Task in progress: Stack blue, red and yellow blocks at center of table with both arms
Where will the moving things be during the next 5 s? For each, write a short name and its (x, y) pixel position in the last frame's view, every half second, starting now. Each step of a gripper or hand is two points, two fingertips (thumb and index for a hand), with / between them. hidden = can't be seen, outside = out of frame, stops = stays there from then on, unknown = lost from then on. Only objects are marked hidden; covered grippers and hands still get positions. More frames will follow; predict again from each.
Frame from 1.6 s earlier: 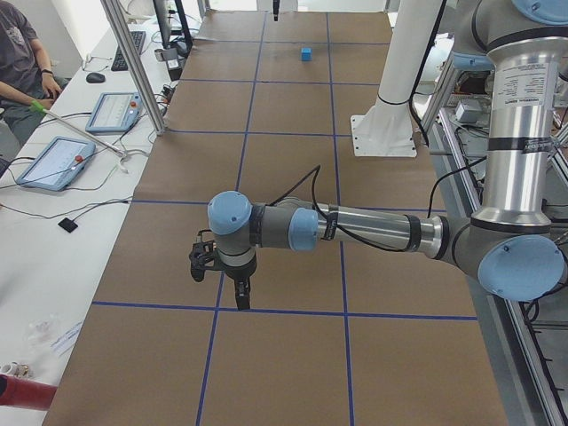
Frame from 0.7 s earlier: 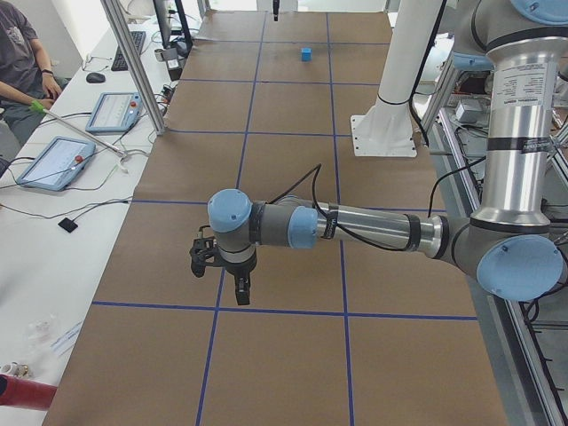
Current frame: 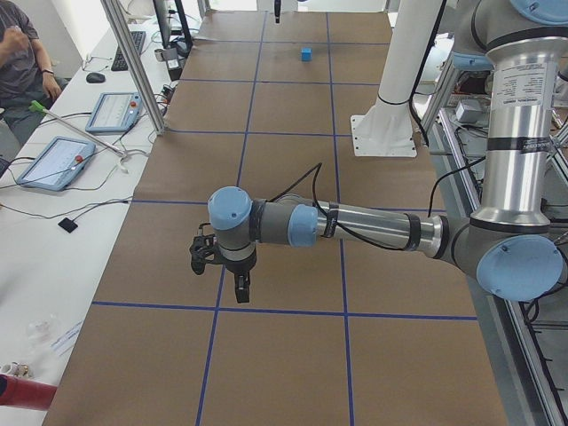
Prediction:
blue block: (306, 54) (306, 54) (306, 54) (306, 54) (306, 54) (306, 54) (306, 55) (306, 56) (293, 63) (278, 72) (268, 84)
robot's left gripper: (245, 298)/(245, 267) (245, 299)/(246, 268) (247, 301)/(249, 270) (249, 302)/(250, 271) (248, 302)/(250, 271) (247, 302)/(249, 271) (247, 302)/(249, 271) (247, 302)/(249, 271) (245, 300)/(248, 270) (241, 282)/(247, 254) (241, 275)/(247, 248)
robot's right gripper: (278, 25)/(279, 18) (279, 27)/(279, 20) (288, 34)/(286, 27) (294, 43)/(293, 36) (301, 50)/(300, 43) (304, 56)/(303, 48) (306, 58)/(305, 50) (308, 61)/(306, 54) (304, 61)/(303, 57) (280, 70)/(280, 65) (269, 98)/(269, 93)

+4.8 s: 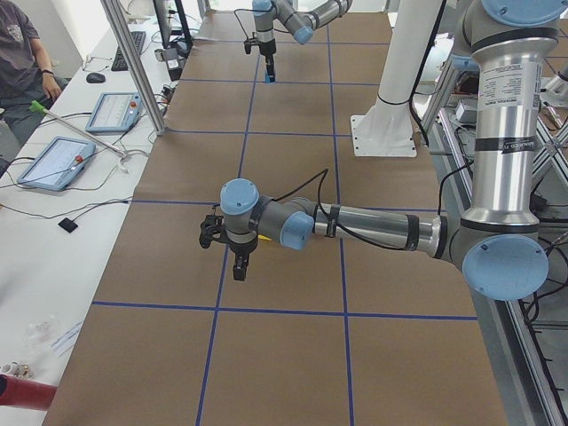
blue block: (270, 76) (267, 93) (263, 109) (260, 125) (263, 128) stops
robot's left gripper: (242, 277)/(248, 250) (240, 275)/(246, 248) (240, 275)/(246, 248) (240, 276)/(246, 249) (240, 276)/(246, 249) (240, 276)/(246, 249) (240, 276)/(246, 249) (240, 275)/(246, 248) (239, 264)/(243, 238) (266, 228)/(267, 206) (304, 217)/(309, 198)
robot's right gripper: (273, 83)/(273, 77) (265, 113)/(265, 107) (260, 127)/(261, 120) (262, 131)/(263, 125) (265, 134)/(265, 128) (265, 135)/(265, 128) (265, 135)/(266, 129) (266, 137)/(267, 130) (264, 132)/(266, 120) (271, 98)/(272, 89) (275, 79)/(276, 71)

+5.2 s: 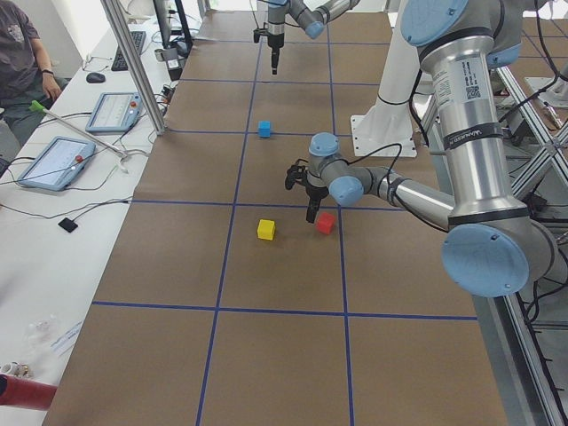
red block: (326, 223) (326, 223) (326, 223) (324, 220) (319, 207) (314, 194) (306, 177) (290, 148) (273, 120) (264, 108) (261, 112)
robot's left gripper: (310, 222)/(317, 203) (322, 227)/(330, 208) (323, 227)/(332, 209) (324, 231)/(333, 213) (323, 231)/(332, 214) (324, 225)/(329, 215) (305, 178)/(308, 169) (290, 126)/(292, 118) (273, 114)/(274, 107) (263, 116)/(264, 109) (261, 120)/(262, 113)
robot's right gripper: (274, 76)/(276, 68) (275, 76)/(276, 67) (275, 76)/(276, 67) (275, 76)/(276, 67) (275, 77)/(276, 69) (275, 77)/(276, 69) (275, 76)/(276, 67) (271, 65)/(273, 57) (270, 54)/(272, 45) stops

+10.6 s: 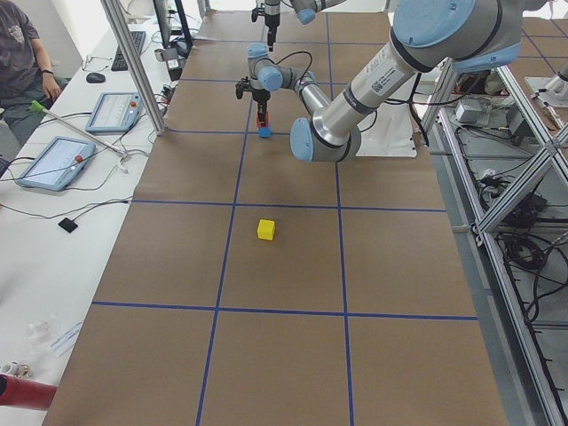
robot's left gripper: (264, 127)/(265, 120) (264, 127)/(265, 120) (264, 127)/(265, 120) (264, 127)/(265, 120) (264, 129)/(266, 119) (264, 121)/(266, 109) (264, 138)/(269, 123) (259, 197)/(269, 181) (254, 225)/(265, 208) (255, 235)/(265, 217) (259, 237)/(266, 218)

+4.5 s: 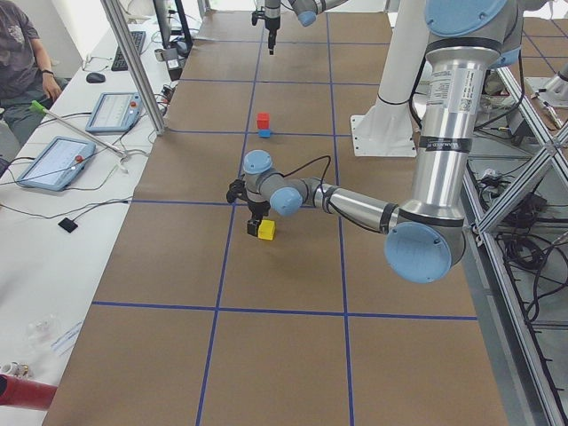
yellow block: (266, 230) (266, 230) (266, 230) (267, 225) (269, 200) (266, 136) (264, 119) (262, 113) stops
hand on the right: (47, 95)/(53, 99) (47, 95)/(53, 99) (47, 95)/(53, 99) (47, 95)/(53, 99) (47, 95)/(53, 99) (47, 95)/(53, 99) (47, 95)/(53, 99) (47, 95)/(53, 99) (47, 95)/(53, 99) (47, 95)/(53, 99) (44, 82)/(49, 86)
robot's left gripper: (255, 235)/(265, 217) (259, 237)/(266, 218) (260, 239)/(266, 219) (263, 238)/(267, 222) (265, 206)/(268, 194) (264, 140)/(266, 131) (261, 108)/(262, 100) (258, 110)/(260, 103) (259, 113)/(261, 106) stops

